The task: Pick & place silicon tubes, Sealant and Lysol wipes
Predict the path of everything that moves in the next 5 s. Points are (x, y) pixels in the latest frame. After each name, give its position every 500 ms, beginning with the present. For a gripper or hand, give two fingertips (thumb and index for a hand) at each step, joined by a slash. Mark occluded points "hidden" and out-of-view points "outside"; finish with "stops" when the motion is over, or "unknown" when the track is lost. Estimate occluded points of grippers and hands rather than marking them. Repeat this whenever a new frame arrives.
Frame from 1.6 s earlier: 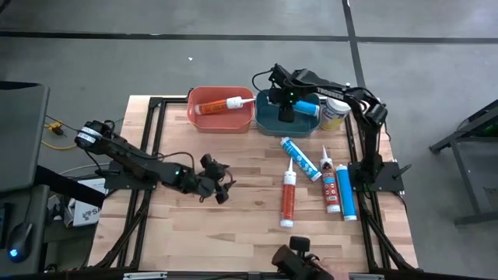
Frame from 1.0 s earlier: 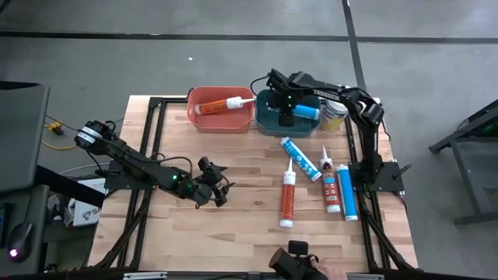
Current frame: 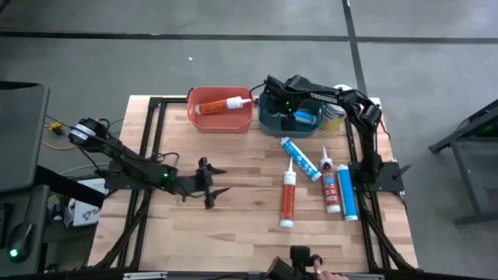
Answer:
blue silicone tube: (293, 115) (294, 118) (295, 122) (292, 122) (287, 122) (283, 121) hidden (282, 121) stops
red sealant tube with white nozzle: (288, 197) (287, 197) (285, 197) (283, 197) stops
robot's left gripper: (227, 173)/(230, 189) (224, 159)/(222, 175) (224, 154)/(223, 169) stops
robot's right gripper: (288, 120)/(288, 110) (290, 122)/(291, 112) (291, 127)/(292, 117) (292, 126)/(293, 116) (292, 121)/(293, 110) (295, 127)/(298, 117) (287, 152)/(291, 141) (283, 176)/(292, 167) (284, 199)/(296, 192) (277, 210)/(289, 205) (274, 213)/(288, 207)

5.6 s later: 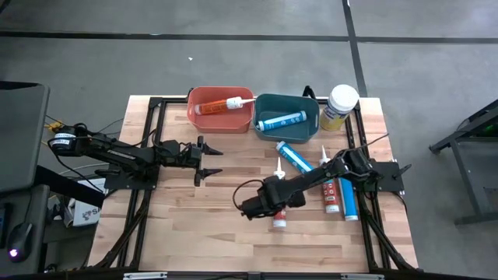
red sealant tube with white nozzle: (279, 197) (280, 197) (281, 197) (277, 194) (272, 191) (264, 188) (257, 183) (255, 171) (251, 168) (246, 164) (241, 160)
robot's right gripper: (271, 205)/(288, 202) (276, 207)/(292, 204) (275, 209)/(290, 206) (275, 208)/(285, 205) (271, 200)/(280, 196) (260, 200)/(269, 195) (255, 193)/(263, 187) (254, 179)/(263, 172) (250, 174)/(259, 167) (247, 169)/(256, 162) (242, 167)/(251, 160)

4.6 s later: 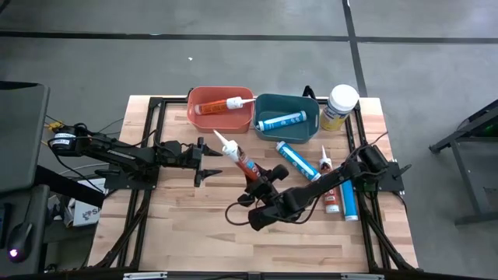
red sealant tube with white nozzle: (245, 163) (240, 159) (235, 157) (223, 155) (216, 149) (213, 146) (212, 143) (212, 144) (212, 144) (214, 144) (216, 141)
robot's left gripper: (223, 156)/(223, 171) (223, 154)/(223, 169) (224, 154)/(221, 170) (227, 151)/(222, 167) (229, 147)/(222, 164) (229, 144)/(222, 161) (230, 141)/(225, 157) (229, 142)/(226, 152) (229, 144)/(226, 154) (230, 145)/(228, 155) (233, 137)/(232, 146)
robot's right gripper: (245, 170)/(254, 163) (243, 167)/(251, 159) (238, 165)/(247, 158) (228, 164)/(235, 155) (218, 158)/(226, 148) (214, 156)/(221, 146) (212, 154)/(220, 144) (213, 155)/(220, 145) (212, 156)/(220, 145) (213, 162)/(226, 144) (229, 179)/(242, 162)

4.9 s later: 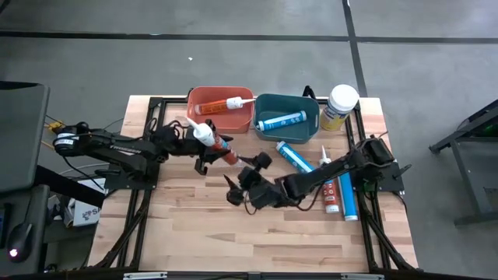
red sealant tube with white nozzle: (216, 144) (217, 129) (219, 115) (221, 104) (222, 106) (223, 107) (223, 108) (222, 110) (221, 111) (220, 107) (221, 111)
hand on the left: outside outside outside outside (190, 278)/(196, 271) (190, 278)/(197, 271) (190, 278)/(196, 269) (190, 278)/(195, 265) (189, 277)/(193, 258) (188, 277)/(190, 254) (191, 278)/(196, 262)
robot's left gripper: (232, 139)/(231, 148) (233, 130)/(234, 138) (229, 114)/(230, 123) (229, 100)/(230, 108) (227, 106)/(227, 114) (228, 106)/(228, 113) (225, 108)/(225, 116) (224, 110)/(224, 117) (223, 103)/(224, 117) (220, 97)/(222, 109) (224, 101)/(225, 113)
robot's right gripper: (225, 175)/(238, 158) (242, 197)/(254, 181) (254, 199)/(265, 185) stops

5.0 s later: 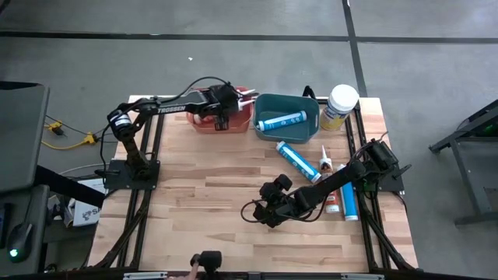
robot's left gripper: (224, 101)/(225, 113) (223, 101)/(224, 113) (221, 93)/(225, 107) (225, 108)/(227, 122) (218, 125)/(220, 137) (212, 137)/(213, 150) (212, 146)/(213, 160) (212, 153)/(212, 167) (212, 162)/(211, 177) stops
robot's right gripper: (252, 201)/(263, 186) (252, 201)/(263, 186) (257, 191)/(267, 175) (281, 165)/(292, 148) (297, 165)/(309, 150) (300, 161)/(313, 147) (300, 165)/(312, 152) (296, 167)/(308, 154) (294, 168)/(307, 155) (301, 170)/(313, 158) (293, 169)/(304, 157)

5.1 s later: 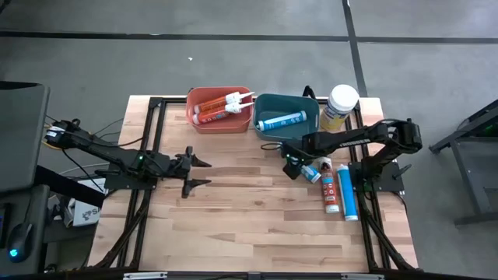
blue silicone tube: (298, 161) (298, 161) (297, 163) (294, 167) (290, 170) (290, 170) (290, 171) (289, 160) (291, 137) (292, 124) (293, 111)
robot's right gripper: (292, 168)/(303, 157) (287, 168)/(298, 156) (286, 171)/(297, 160) (286, 179)/(294, 167) (286, 181)/(292, 171) (286, 180)/(292, 172) (285, 179)/(290, 172) (291, 168)/(296, 159) (290, 131)/(293, 121) (294, 112)/(296, 101) (297, 112)/(297, 102)

